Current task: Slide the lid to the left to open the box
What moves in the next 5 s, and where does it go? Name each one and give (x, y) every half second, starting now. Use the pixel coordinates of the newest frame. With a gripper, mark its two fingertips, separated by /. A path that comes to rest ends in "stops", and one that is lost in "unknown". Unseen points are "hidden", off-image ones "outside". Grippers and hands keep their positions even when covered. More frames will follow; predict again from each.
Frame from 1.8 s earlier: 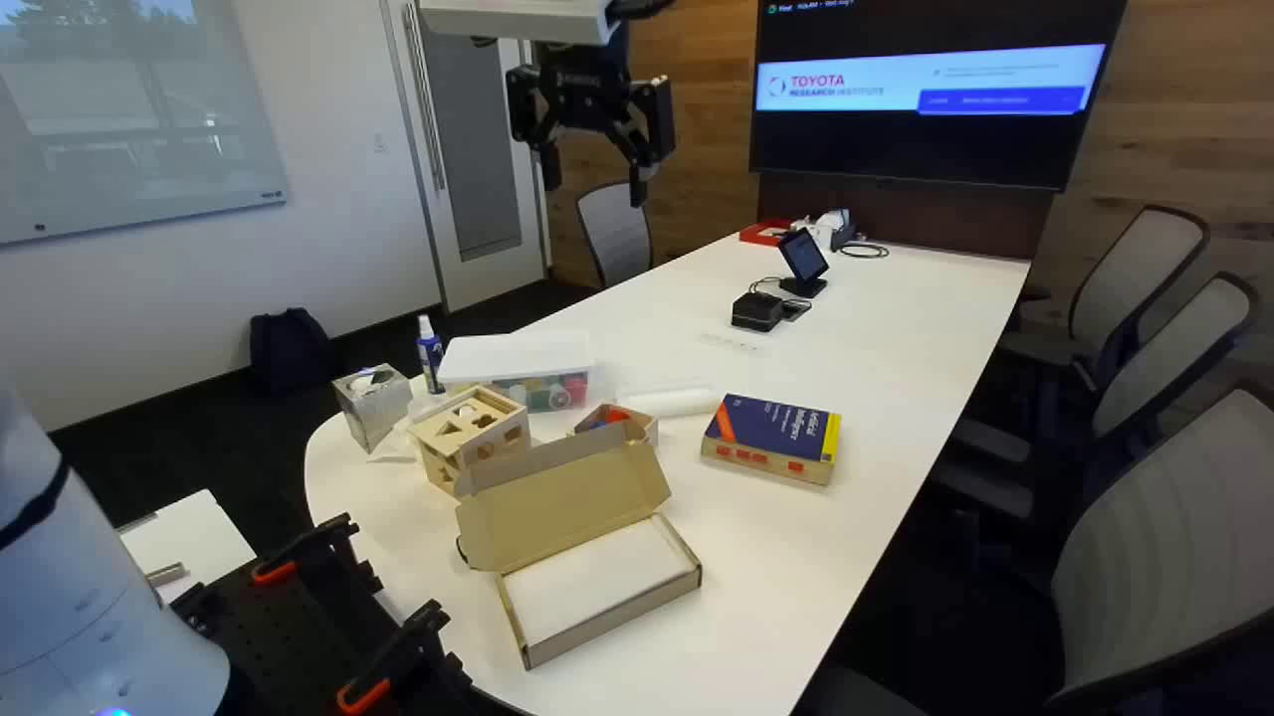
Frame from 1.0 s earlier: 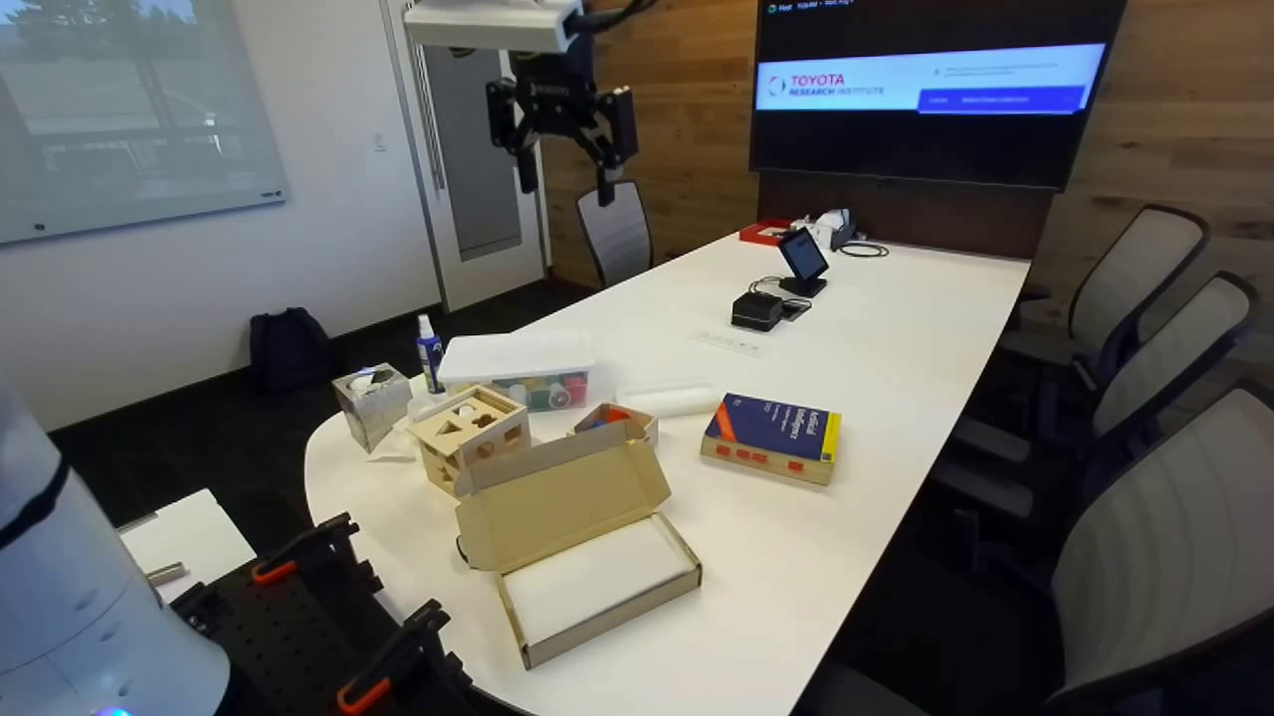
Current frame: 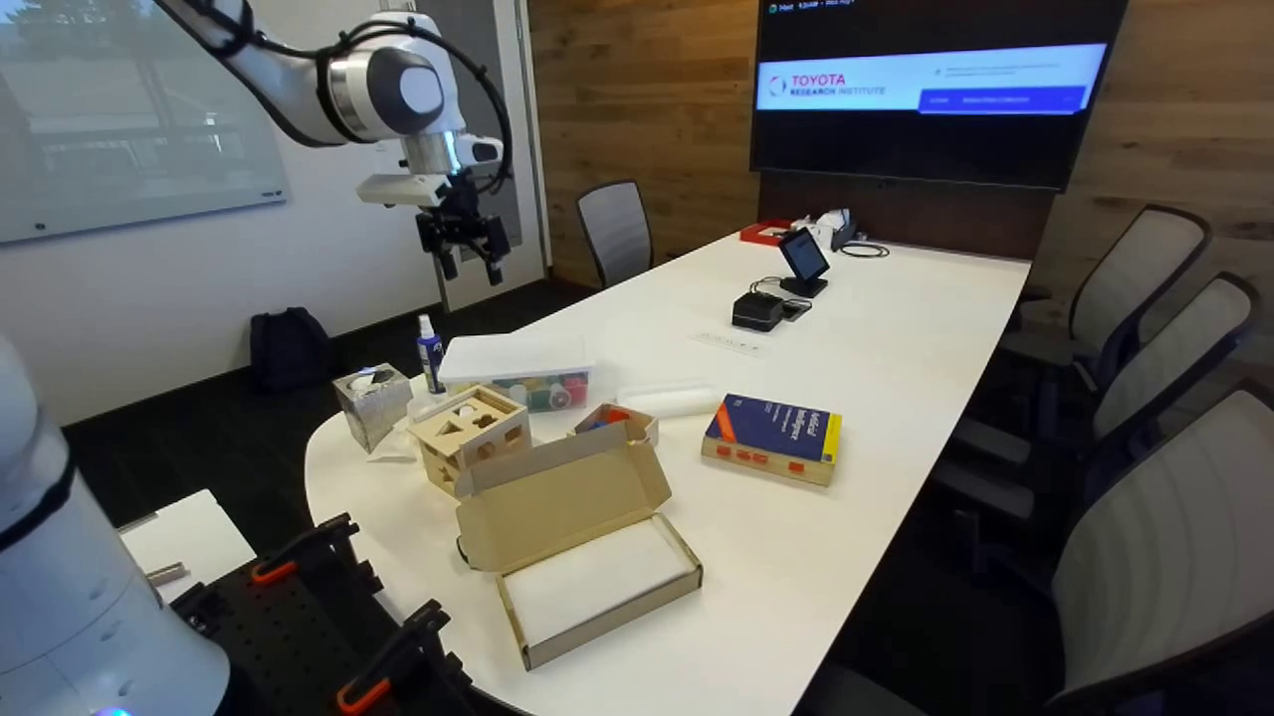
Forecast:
gripper: (496, 281)/(454, 277) (498, 333)/(460, 325) (495, 365)/(461, 353) (498, 386)/(466, 372) (499, 400)/(470, 383) (499, 408)/(471, 390) (505, 409)/(478, 392) (507, 410)/(480, 393) (506, 410)/(478, 393) stops

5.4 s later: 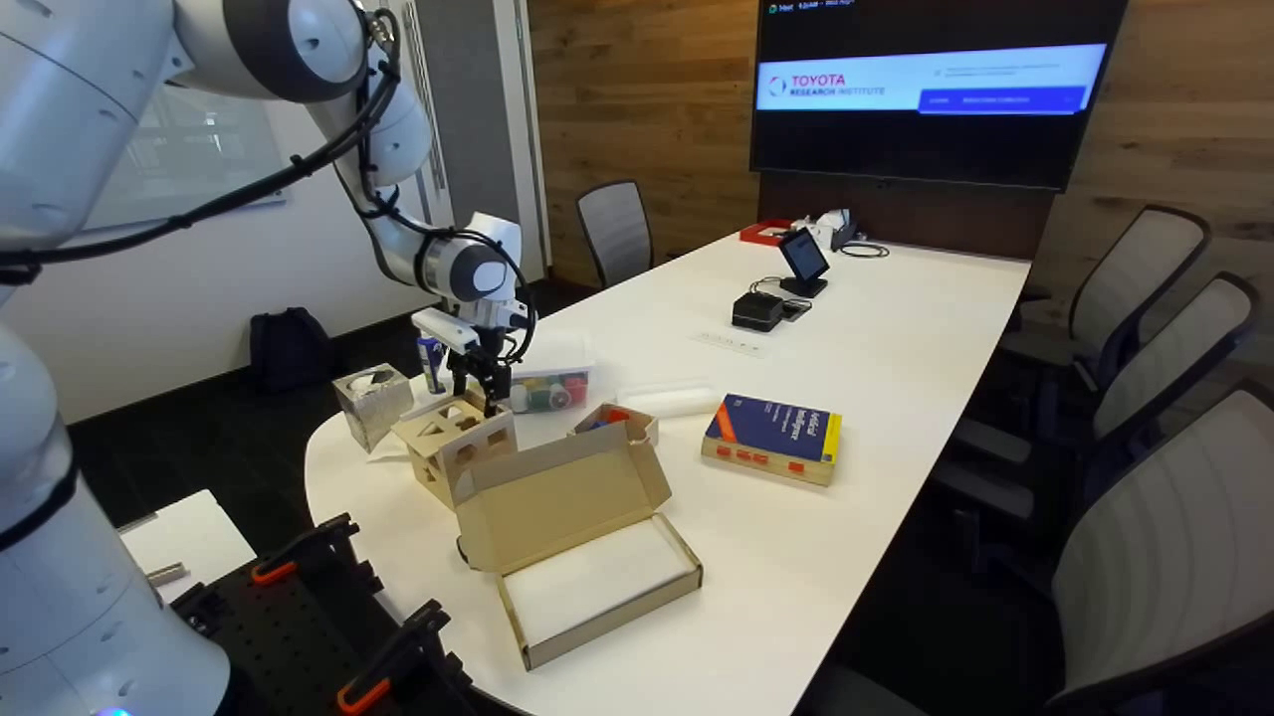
wooden lid with shape cutouts: (440, 424) (428, 426) (420, 428) (413, 428) (397, 428) (381, 428) stops
wooden shape sorter box: (460, 452) (451, 453) (445, 453) (439, 453) (426, 453) (413, 453) stops
gripper: (490, 415)/(461, 396) (480, 418)/(451, 397) (471, 420)/(443, 398) (467, 419)/(436, 396) (449, 417)/(418, 394) (430, 422)/(400, 397) (420, 426)/(389, 401) (422, 426)/(387, 402) (431, 421)/(394, 398) (431, 423)/(392, 400) (426, 429)/(387, 406)

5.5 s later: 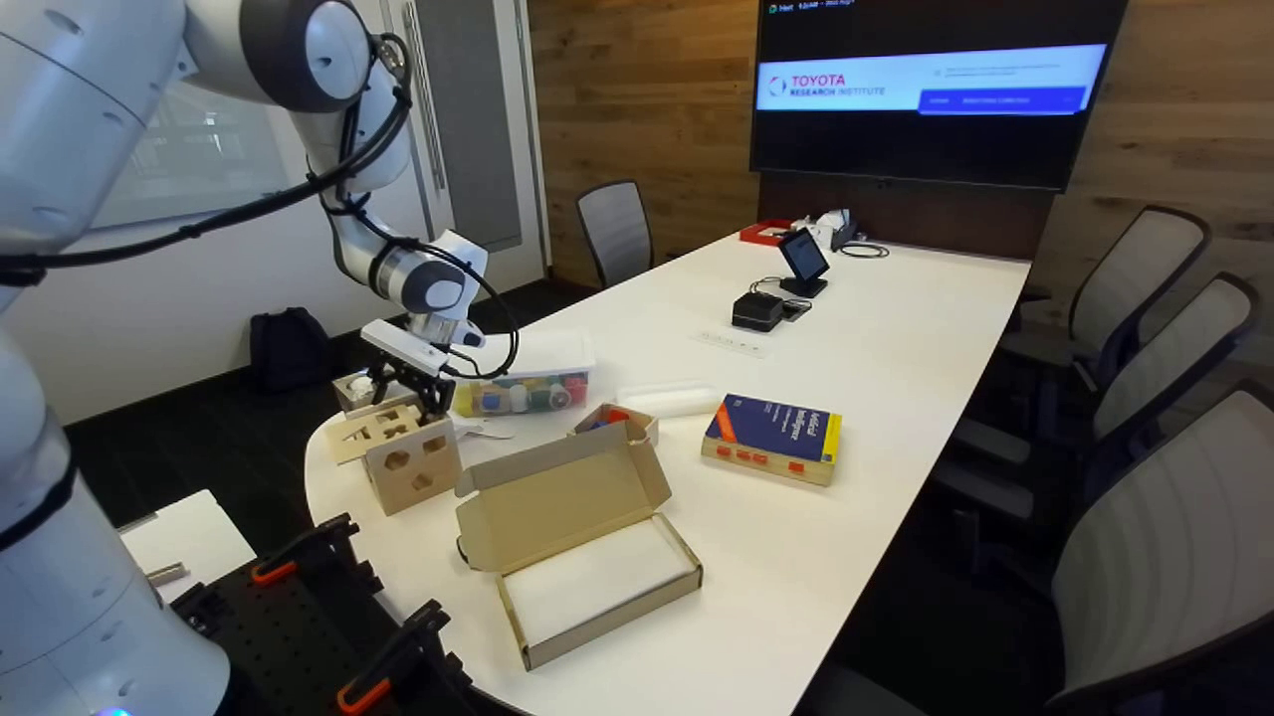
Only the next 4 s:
gripper: (422, 426)/(380, 405) (420, 426)/(374, 408) (423, 425)/(373, 416) (425, 416)/(374, 413) (426, 408)/(375, 406) (436, 413)/(385, 409) (427, 419)/(376, 411) (404, 424)/(354, 409) (404, 416)/(356, 397)

